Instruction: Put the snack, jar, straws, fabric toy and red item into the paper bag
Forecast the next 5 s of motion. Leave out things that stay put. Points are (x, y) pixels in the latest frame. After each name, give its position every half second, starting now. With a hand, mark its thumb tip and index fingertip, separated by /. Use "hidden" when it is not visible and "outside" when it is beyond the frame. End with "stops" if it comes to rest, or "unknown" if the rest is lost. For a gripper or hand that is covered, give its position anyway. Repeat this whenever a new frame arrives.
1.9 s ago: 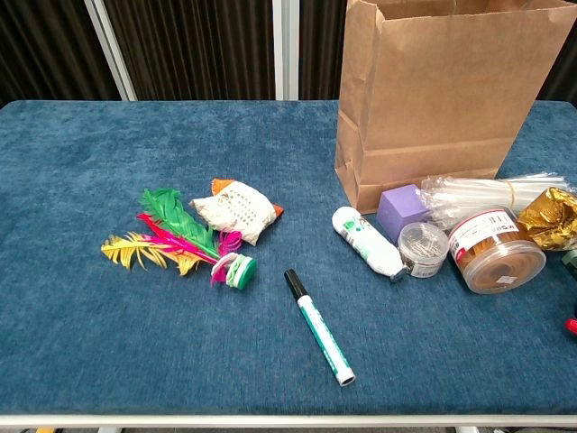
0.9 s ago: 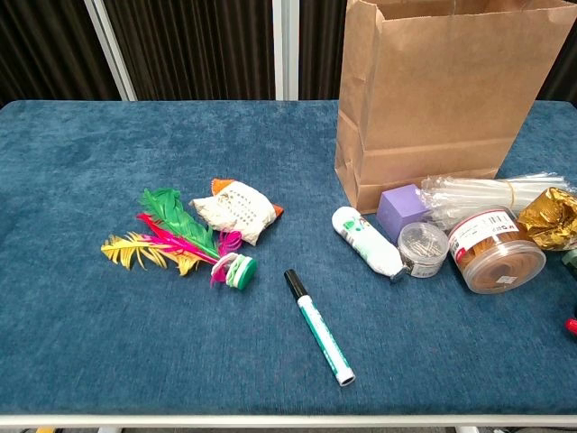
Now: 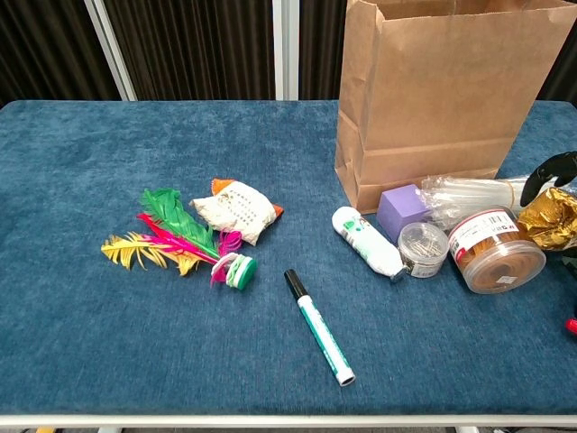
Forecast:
gold foil snack: (552, 219) (570, 162) hidden hidden (438, 4) hidden hidden hidden hidden hidden hidden
right robot hand: (563, 252)/(523, 203) (575, 188)/(562, 140) outside outside outside outside outside outside outside (571, 251)/(544, 183) (544, 267)/(503, 198)

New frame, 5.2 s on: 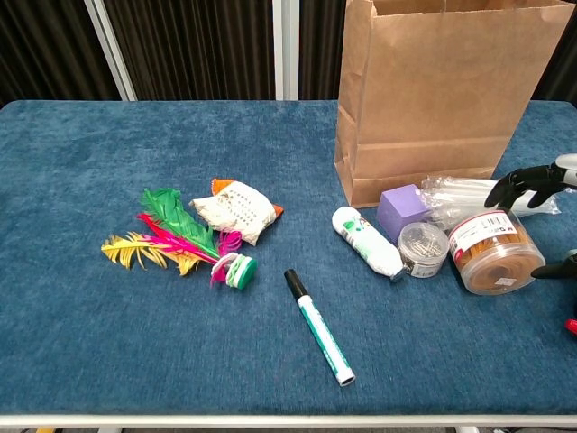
jar of rubber bands: (496, 252) (497, 255) (496, 228) hidden hidden (445, 3) hidden hidden hidden hidden hidden
right robot hand: (533, 273)/(487, 205) (523, 278)/(485, 211) (519, 251)/(488, 181) outside outside outside outside outside outside outside outside

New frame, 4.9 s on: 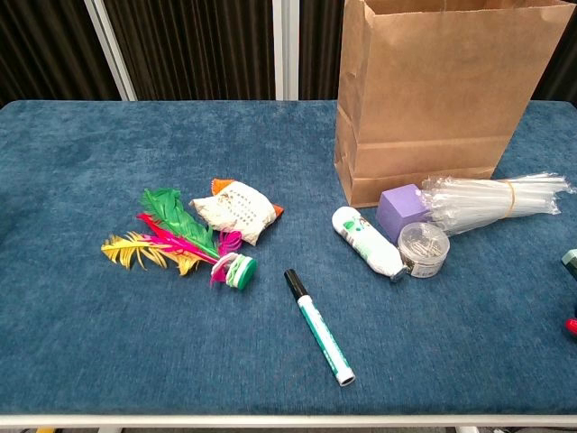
bundle of clear straws: (487, 201) (487, 201) (487, 201) (488, 204) (498, 199) (519, 129) (532, 47) hidden (487, 3) (428, 4) (416, 5)
right robot hand: outside (548, 235)/(512, 136) (523, 242)/(488, 151) (503, 240)/(474, 170) (503, 224)/(489, 172) (533, 152)/(530, 97) (561, 70)/(559, 18) outside outside outside outside

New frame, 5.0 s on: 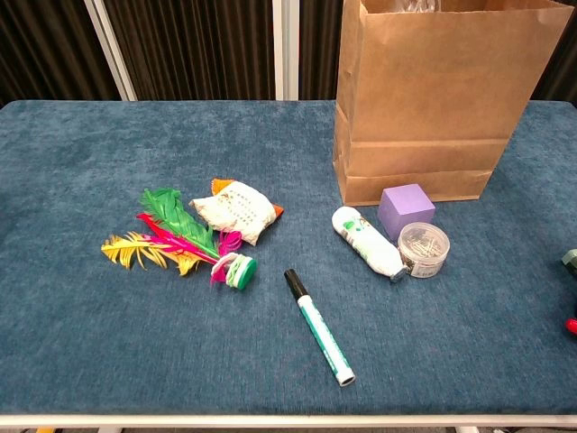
bundle of clear straws: (416, 5) (405, 6) hidden (405, 6) (405, 6) (405, 6) (405, 6) hidden (405, 6) stops
white and orange fabric toy: (237, 210) (237, 210) (237, 210) (237, 210) (237, 210) (237, 210) (232, 187) (182, 67) hidden hidden hidden
right robot hand: outside outside (302, 145)/(222, 47) (276, 191)/(211, 117) (255, 229)/(201, 163) (253, 237)/(209, 180) (242, 206)/(209, 161) (192, 81)/(167, 38) outside outside outside

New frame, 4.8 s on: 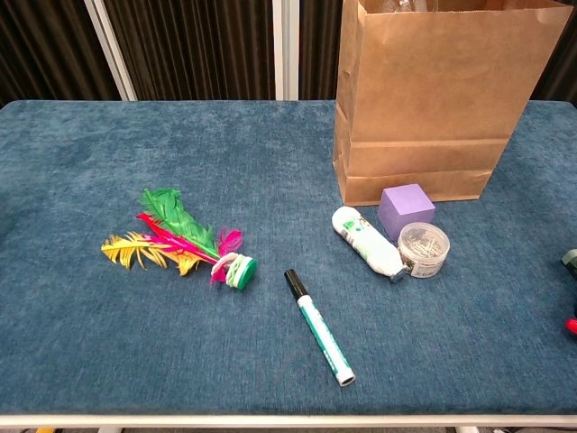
right robot hand: outside outside outside outside (556, 177)/(574, 110) (573, 200)/(575, 153) (575, 293)/(573, 258) (575, 297)/(569, 262) (575, 301)/(565, 268) (575, 304)/(562, 270) (575, 307)/(560, 271)

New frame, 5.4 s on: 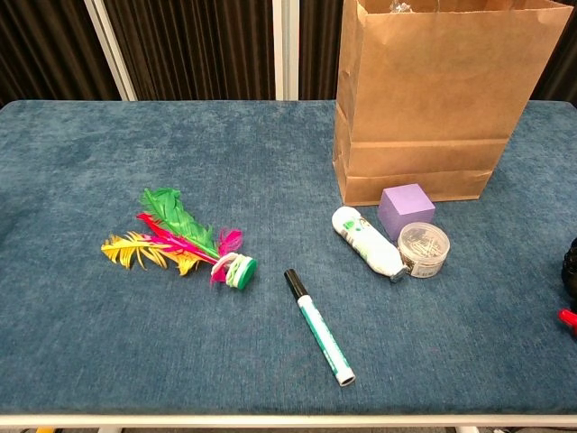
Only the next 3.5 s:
red plastic item: (570, 319) (571, 285) (570, 239) hidden hidden hidden hidden hidden
right robot hand: (575, 309)/(564, 273) (575, 275)/(564, 246) (573, 228)/(564, 198) outside outside outside outside outside

